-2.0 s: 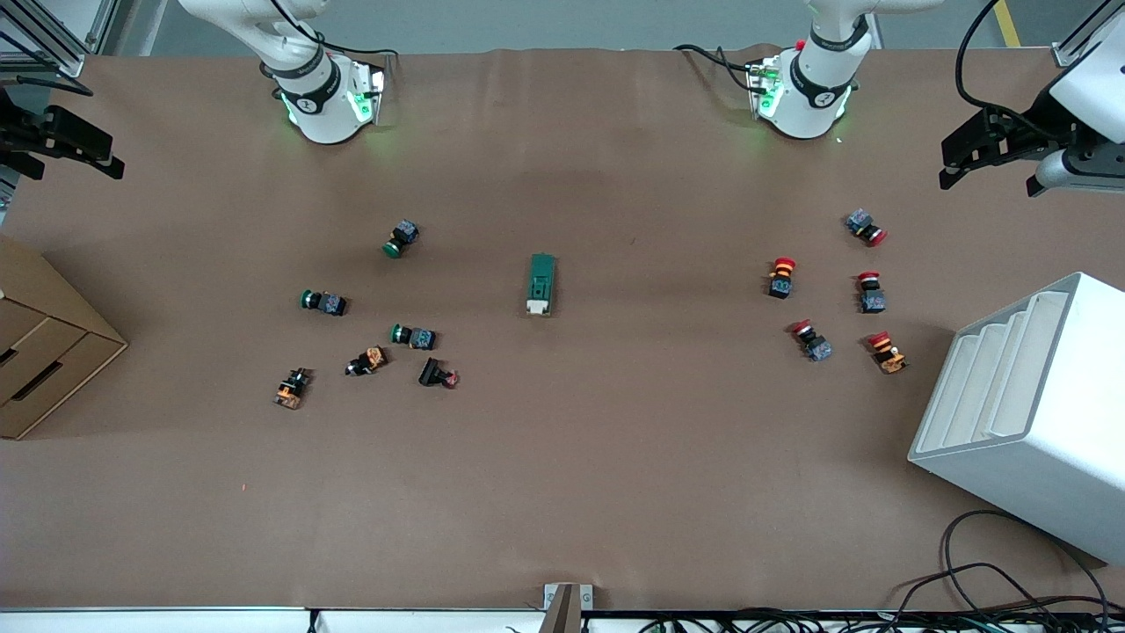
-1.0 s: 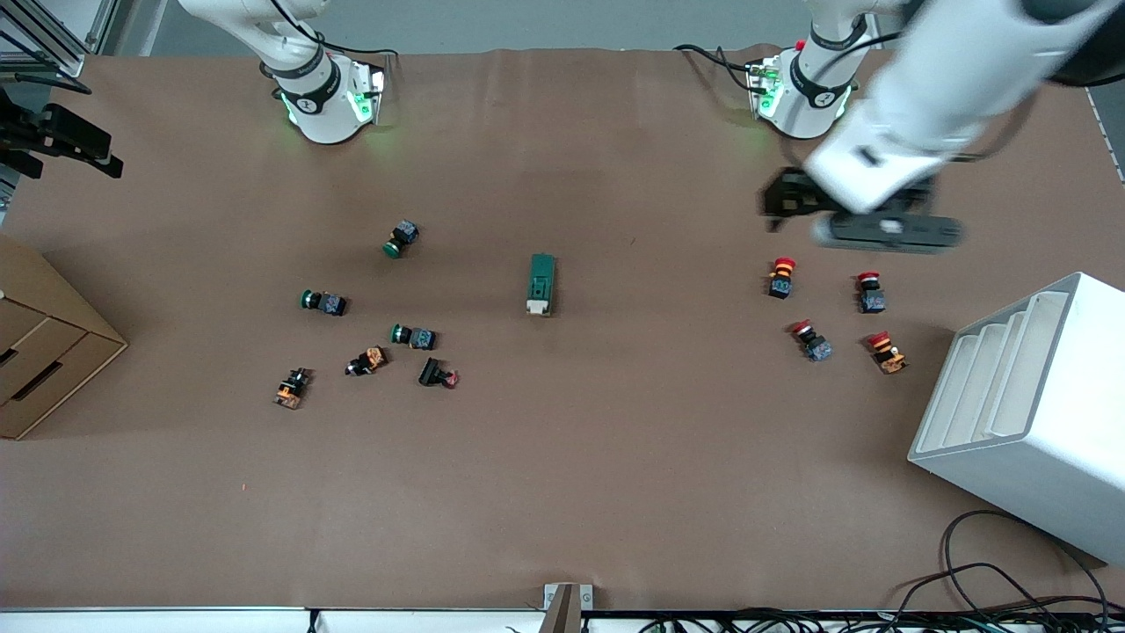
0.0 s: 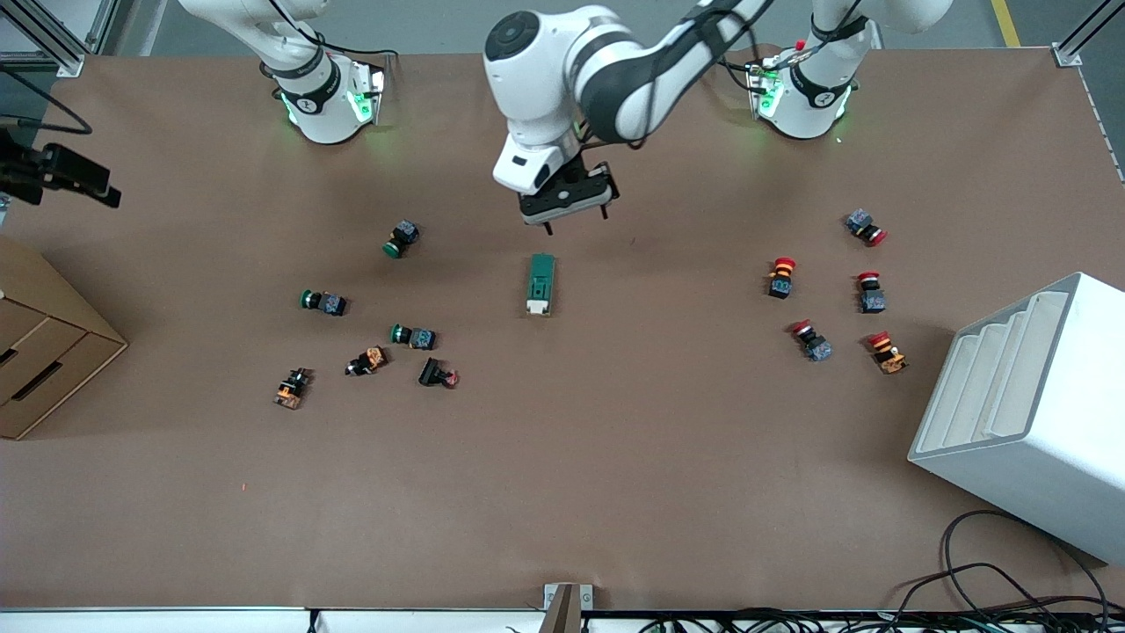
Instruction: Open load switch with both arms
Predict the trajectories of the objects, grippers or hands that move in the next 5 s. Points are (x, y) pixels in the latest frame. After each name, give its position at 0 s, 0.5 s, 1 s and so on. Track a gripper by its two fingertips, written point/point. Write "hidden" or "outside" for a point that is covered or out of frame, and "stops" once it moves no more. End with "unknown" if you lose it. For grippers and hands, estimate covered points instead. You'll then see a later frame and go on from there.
robot's left gripper: (552, 230)/(602, 215) (523, 240)/(568, 225) (523, 244)/(564, 232) (529, 245)/(569, 240) (530, 246)/(571, 243) stops
robot's right gripper: (43, 197)/(116, 200) (39, 230)/(113, 234) (126, 242)/(191, 258) (284, 264)/(336, 295) (405, 275)/(439, 318) (489, 291)/(507, 336) (517, 290)/(525, 336) (532, 277)/(539, 322) (530, 264)/(537, 308) (526, 242)/(535, 287) (528, 231)/(539, 275)

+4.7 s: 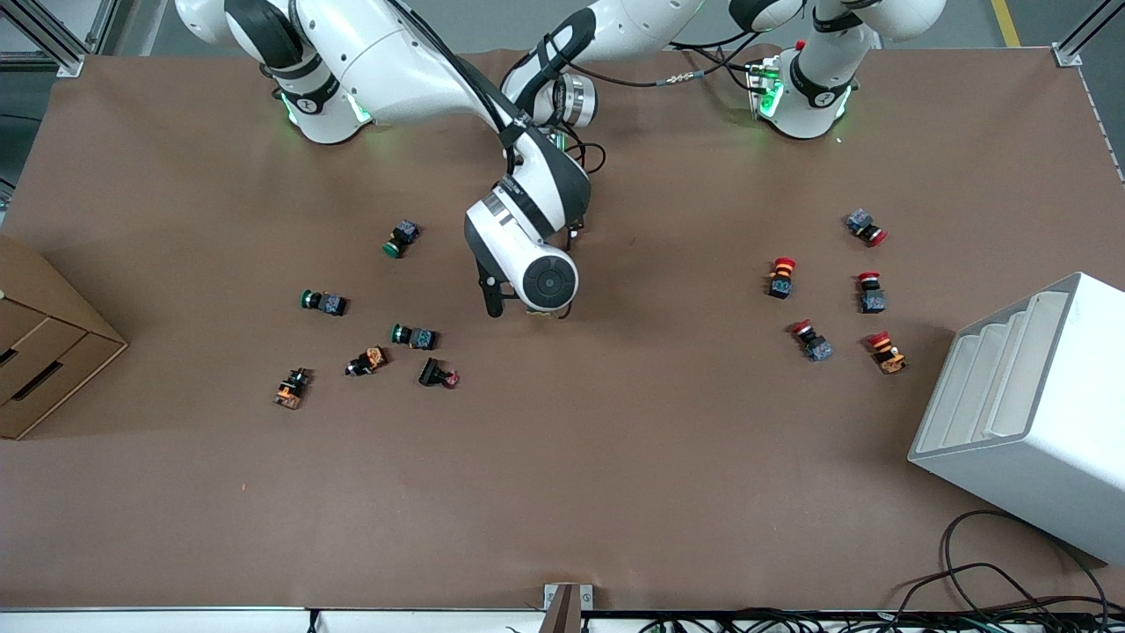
robot's left gripper: (527, 251)/(568, 251) (526, 251)/(568, 251) (526, 251)/(568, 251) (526, 251)/(568, 251) (527, 252)/(568, 251) (531, 262)/(573, 259) (526, 263)/(568, 256) (511, 269)/(554, 258) (520, 289)/(569, 272) (589, 311)/(647, 289) (727, 321)/(792, 299)
robot's right gripper: (526, 239)/(536, 284) (533, 225)/(544, 269) (531, 219)/(542, 263) (529, 217)/(540, 261) (528, 218)/(540, 261) (516, 223)/(531, 266) (442, 276)/(475, 316) (321, 320)/(371, 348) (169, 318)/(234, 325) (68, 318)/(136, 314) (64, 310)/(133, 306)

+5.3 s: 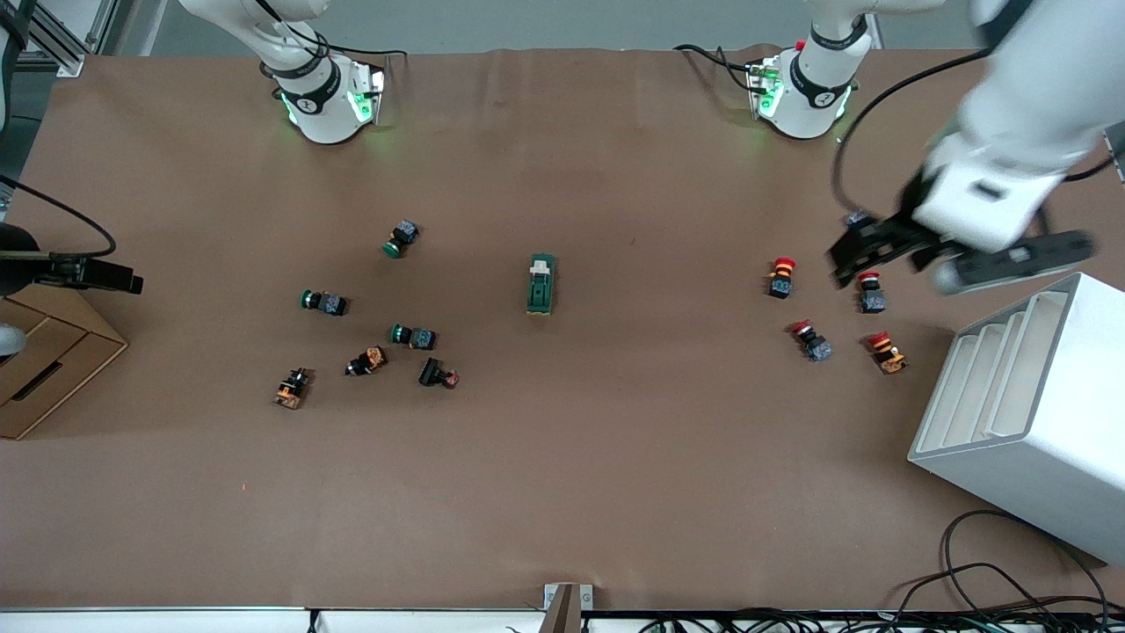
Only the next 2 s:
robot's left gripper: (840, 282)/(910, 267) (951, 211)/(1031, 208) (958, 191)/(1038, 191) (967, 189)/(1048, 193) (964, 194)/(1045, 198)
robot's right gripper: (70, 280)/(138, 286) (59, 263)/(131, 264) (60, 217)/(132, 217) (55, 190)/(128, 190) (51, 183)/(125, 183)

